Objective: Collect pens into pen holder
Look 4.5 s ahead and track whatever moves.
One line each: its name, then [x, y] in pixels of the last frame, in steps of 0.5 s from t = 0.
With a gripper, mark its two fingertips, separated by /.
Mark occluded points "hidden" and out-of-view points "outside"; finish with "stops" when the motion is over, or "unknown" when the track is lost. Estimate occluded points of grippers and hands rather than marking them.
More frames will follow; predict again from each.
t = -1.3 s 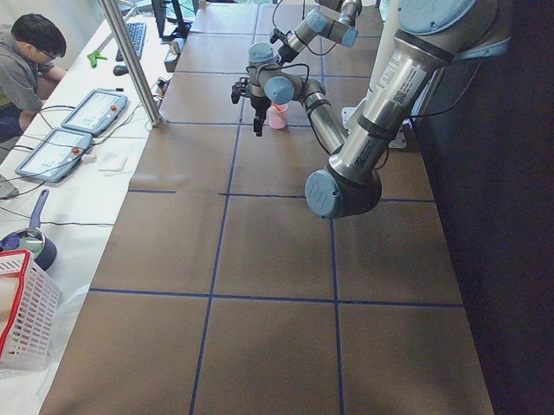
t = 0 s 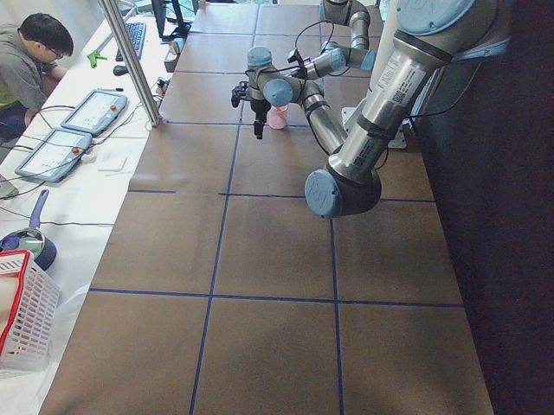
robot's left gripper: [260, 139]/[264, 124] [260, 139]/[264, 124] [261, 138]/[265, 122] [257, 140]/[261, 124] [237, 159]/[246, 143] [216, 203]/[230, 183] [209, 262]/[224, 236] [226, 304]/[237, 273] [243, 324]/[253, 292] [241, 324]/[252, 292]
robot's right gripper: [267, 93]/[268, 91] [268, 95]/[271, 88] [269, 93]/[271, 83] [266, 83]/[268, 72] [257, 54]/[256, 44] [260, 22]/[255, 14] outside outside stops

